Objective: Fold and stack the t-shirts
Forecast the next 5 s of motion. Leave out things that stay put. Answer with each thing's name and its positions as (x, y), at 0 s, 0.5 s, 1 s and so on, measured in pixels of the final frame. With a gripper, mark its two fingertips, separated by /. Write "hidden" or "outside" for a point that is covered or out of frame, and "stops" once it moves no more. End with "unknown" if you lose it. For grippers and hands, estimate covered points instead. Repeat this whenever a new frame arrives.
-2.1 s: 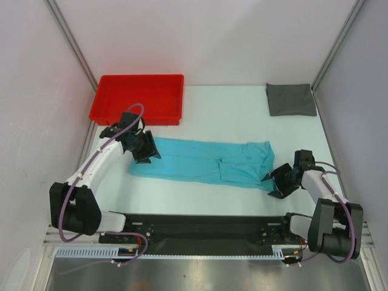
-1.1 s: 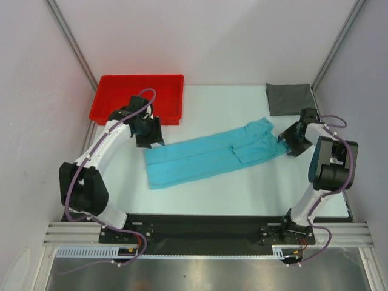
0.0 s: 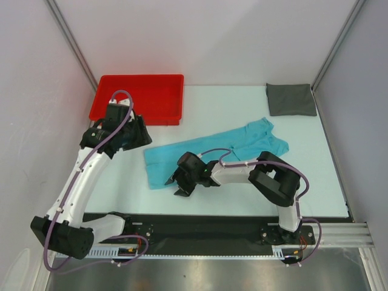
turquoise t-shirt: (214, 155) (214, 155) (215, 157) (221, 169) (219, 172) (219, 172) (219, 171) (218, 169) (218, 160) (221, 150) (221, 149)
robot's left gripper: (139, 144)/(151, 140) (139, 150)/(151, 147) (140, 151)/(152, 148) (160, 162)/(172, 162) (179, 159)/(190, 160) (175, 163)/(187, 165) (174, 164)/(185, 166) (172, 162)/(183, 164) (169, 165)/(180, 167) (173, 171)/(183, 171) (178, 181)/(187, 180)
robot's right gripper: (167, 184)/(175, 193) (165, 181)/(169, 189) (170, 191)/(170, 191) (204, 222)/(204, 222) (219, 199)/(232, 203) (267, 151)/(279, 163) (269, 143)/(280, 154) (265, 134)/(269, 137) (250, 113)/(251, 113) (242, 95)/(250, 101) (250, 117)/(264, 124)

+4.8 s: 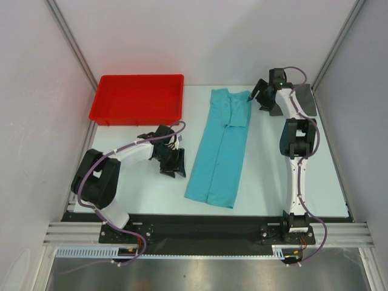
turquoise t-shirt: (221, 149) (221, 149) (221, 149) (221, 149) (221, 151) (219, 157) (221, 144) (222, 136) stops
robot's left gripper: (175, 176)/(185, 176) (180, 182)/(188, 181) (184, 185)/(191, 185) (186, 192)/(193, 191) (189, 195)/(189, 195) (192, 209)/(192, 209) (204, 168)/(204, 168) (202, 142)/(202, 142) (205, 139)/(205, 139) (205, 136)/(205, 136) (199, 135)/(205, 133)
robot's right gripper: (248, 101)/(259, 109) (232, 163)/(246, 167) (229, 197)/(238, 202) (227, 199)/(234, 205) (233, 206)/(233, 206) (238, 212)/(238, 212) (244, 179)/(244, 179) (244, 148)/(244, 148) (243, 141)/(243, 141) (244, 140)/(244, 140) (242, 135)/(247, 139)

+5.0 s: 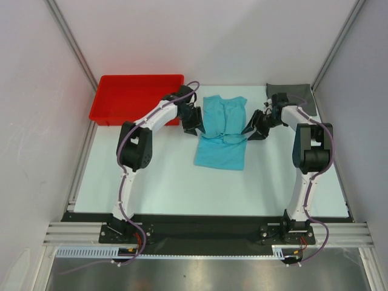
turquoise t-shirt: (222, 133) (222, 133) (222, 133) (222, 133) (222, 133) (222, 133) (222, 133) (222, 133) (222, 135) (220, 148) (218, 160)
robot's left gripper: (197, 135)/(204, 132) (192, 136)/(198, 136) (201, 150)/(205, 150) (191, 152)/(195, 152) (189, 153)/(197, 153) (191, 164)/(199, 163) (191, 166)/(200, 162) (194, 164)/(200, 161) (197, 163)/(197, 163) (195, 179)/(195, 179) (192, 202)/(192, 202)
robot's right gripper: (243, 134)/(249, 139) (235, 141)/(243, 144) (224, 148)/(232, 149) (223, 137)/(230, 138) (226, 117)/(238, 118) (237, 160)/(249, 166) (237, 167)/(244, 175) (237, 164)/(243, 171) (240, 168)/(240, 168) (241, 182)/(241, 182) (243, 201)/(243, 201)

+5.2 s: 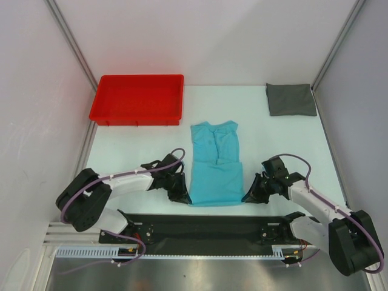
turquoise t-shirt: (216, 165) (216, 152) (216, 146) (215, 142) (215, 139) (215, 135) (215, 131) stops
robot's left gripper: (191, 202)/(191, 202) (193, 167)/(193, 167) (193, 142)/(193, 142) (191, 131)/(191, 131) (192, 126)/(192, 126) (195, 119)/(195, 119) (196, 114)/(198, 112) (192, 103)/(197, 100) (217, 118)/(217, 118) (212, 119)/(212, 119) (205, 109)/(205, 109)
robot's right gripper: (244, 200)/(244, 200) (244, 168)/(244, 168) (239, 139)/(239, 139) (236, 125)/(236, 125) (235, 122)/(235, 122) (237, 120)/(237, 120) (238, 116)/(239, 117) (239, 107)/(247, 113) (225, 122)/(225, 122) (225, 118)/(225, 118) (230, 111)/(230, 111)

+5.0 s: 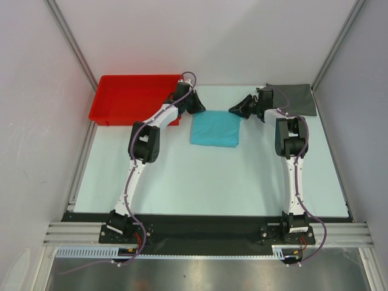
robot's left gripper: (205, 110)/(205, 110) (200, 106)/(206, 104) (203, 117)/(207, 115) (200, 132)/(203, 131) (195, 134)/(200, 133) (194, 141)/(199, 140) (193, 142)/(202, 143) (223, 153)/(229, 161) (230, 148)/(233, 154) (234, 147)/(234, 147) (231, 145)/(231, 145)
robot's right gripper: (230, 111)/(230, 111) (238, 105)/(238, 106) (224, 118)/(225, 120) (234, 144)/(234, 144) (227, 135)/(227, 135) (224, 147)/(224, 147) (247, 147)/(250, 149) (263, 140)/(270, 148) (263, 138)/(270, 146) (262, 136)/(269, 144) (254, 129)/(262, 142)

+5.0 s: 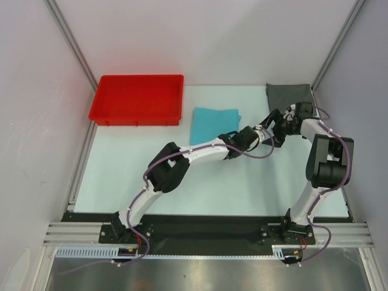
turquoise t-shirt: (215, 128) (214, 127) (214, 128) (215, 129) (226, 121) (248, 120) (271, 103) (273, 96) (276, 93) (278, 93) (283, 90)
robot's left gripper: (232, 145)/(232, 145) (227, 139)/(227, 139) (227, 138)/(227, 138) (227, 138)/(227, 138) (218, 136)/(228, 142) (194, 153)/(204, 157) (196, 158)/(205, 162) (196, 161)/(205, 165) stops
robot's right gripper: (254, 129)/(263, 142) (235, 121)/(244, 133) (228, 123)/(235, 132) (228, 123)/(232, 129) (237, 110)/(237, 110) (259, 110)/(259, 110) (279, 82)/(279, 82) (277, 76)/(277, 76) (278, 74)/(278, 74) (282, 73)/(282, 73) (286, 72)/(286, 72)

